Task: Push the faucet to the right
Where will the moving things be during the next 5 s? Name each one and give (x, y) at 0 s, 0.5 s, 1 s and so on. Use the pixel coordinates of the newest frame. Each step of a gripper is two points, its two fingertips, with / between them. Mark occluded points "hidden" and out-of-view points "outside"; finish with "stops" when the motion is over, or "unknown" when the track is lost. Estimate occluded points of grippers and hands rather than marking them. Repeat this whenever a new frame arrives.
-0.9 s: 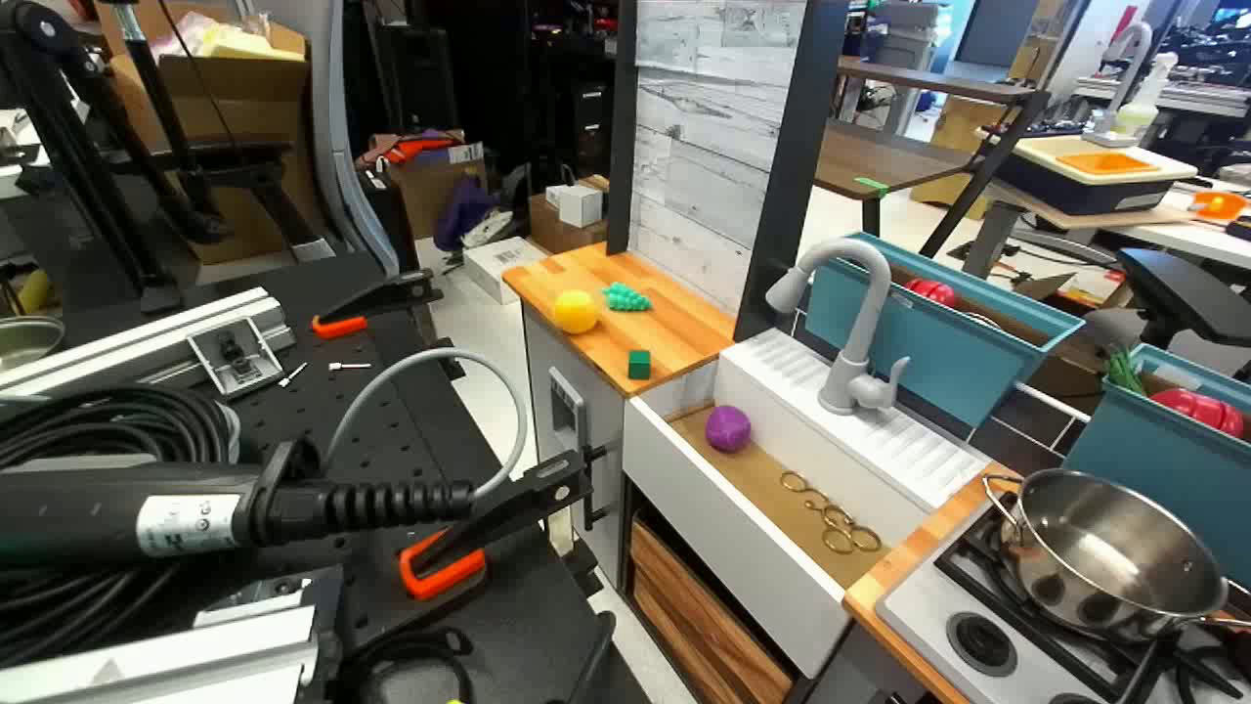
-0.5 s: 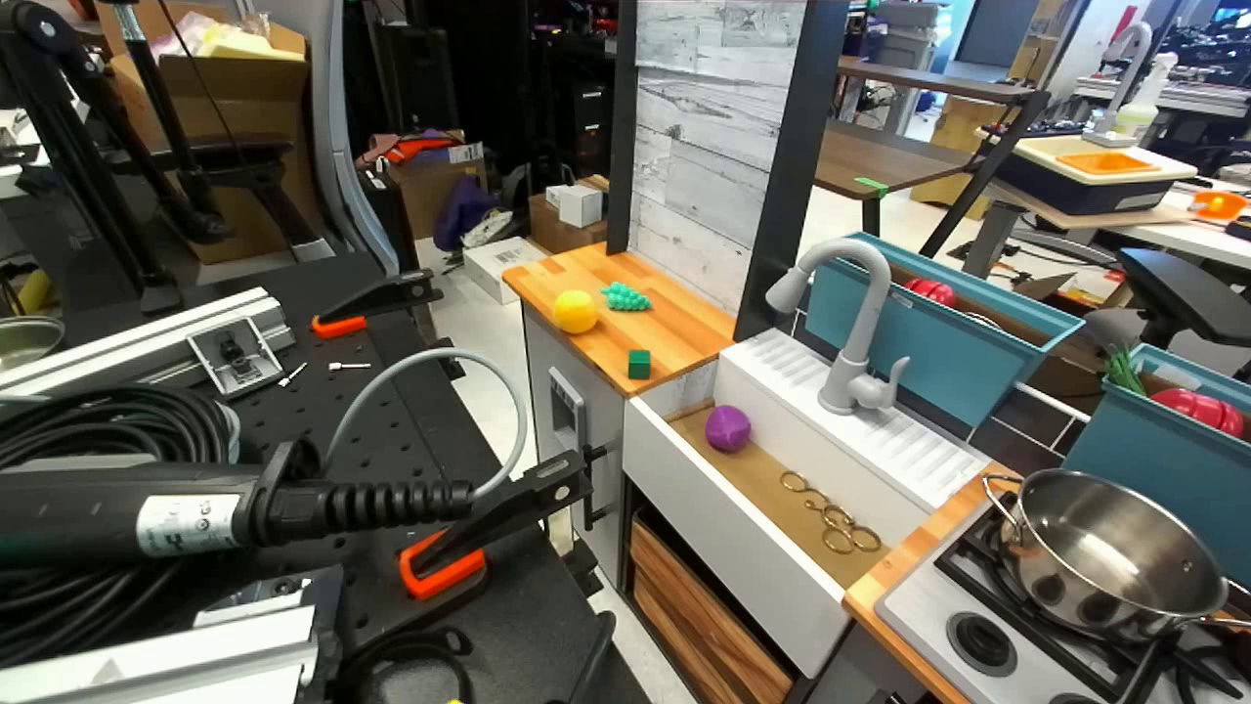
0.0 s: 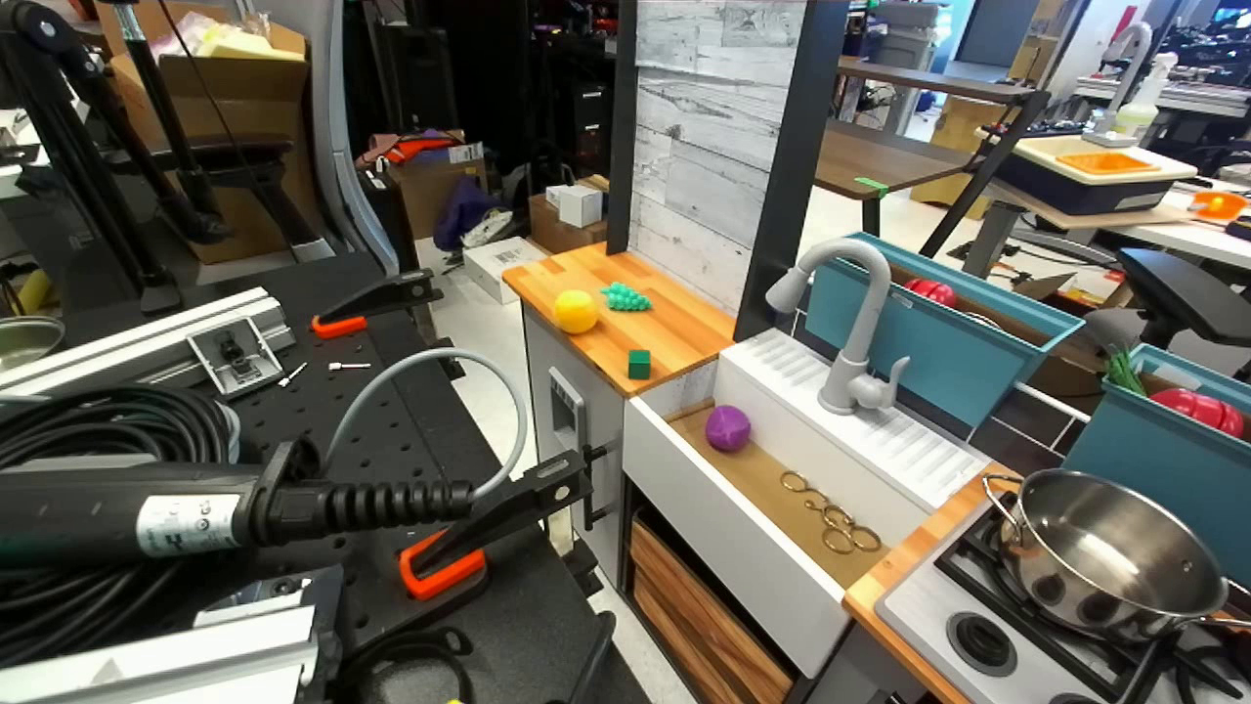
gripper: outside outside outside (613, 5)/outside (716, 212)/(681, 181) (730, 268)/(721, 233) (759, 297)/(755, 264) (789, 310)/(785, 278) (797, 320)/(797, 297) (794, 324)/(788, 310) (818, 346)/(800, 328)

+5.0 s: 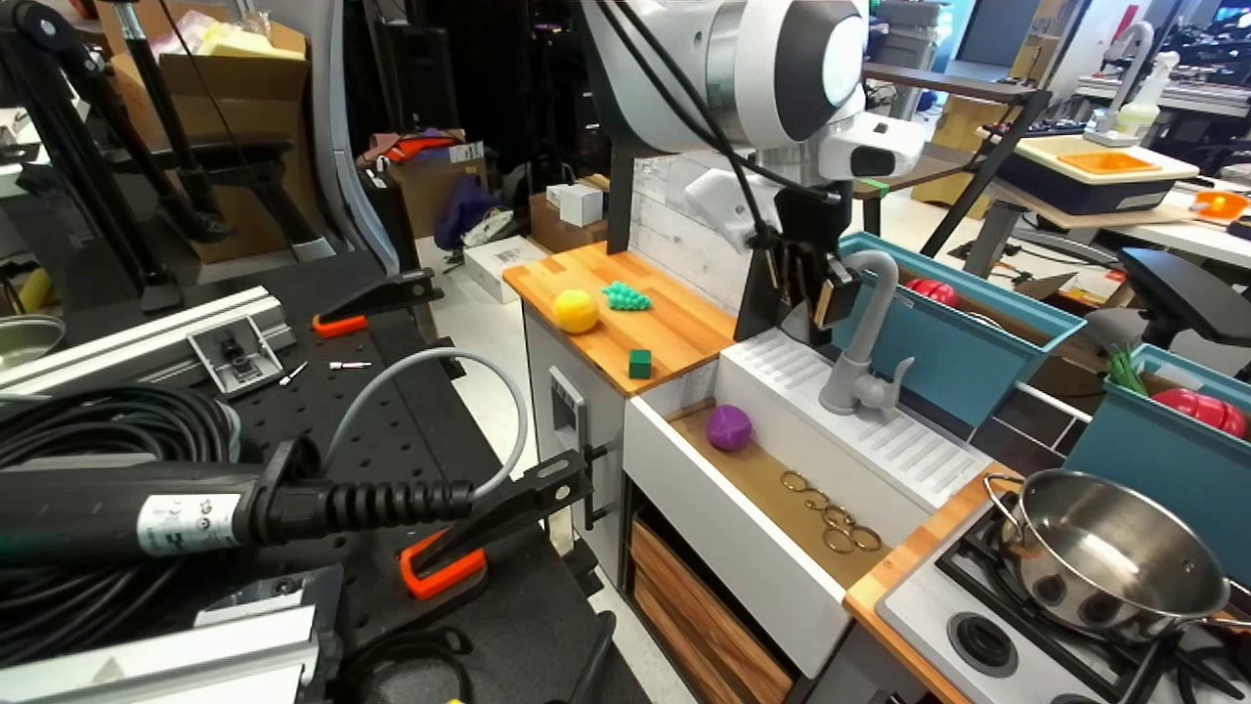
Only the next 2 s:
gripper: (818, 346)/(800, 328) (852, 369)/(822, 351) (871, 367)/(837, 352) (901, 385)/(831, 362) (875, 309)/(768, 287)

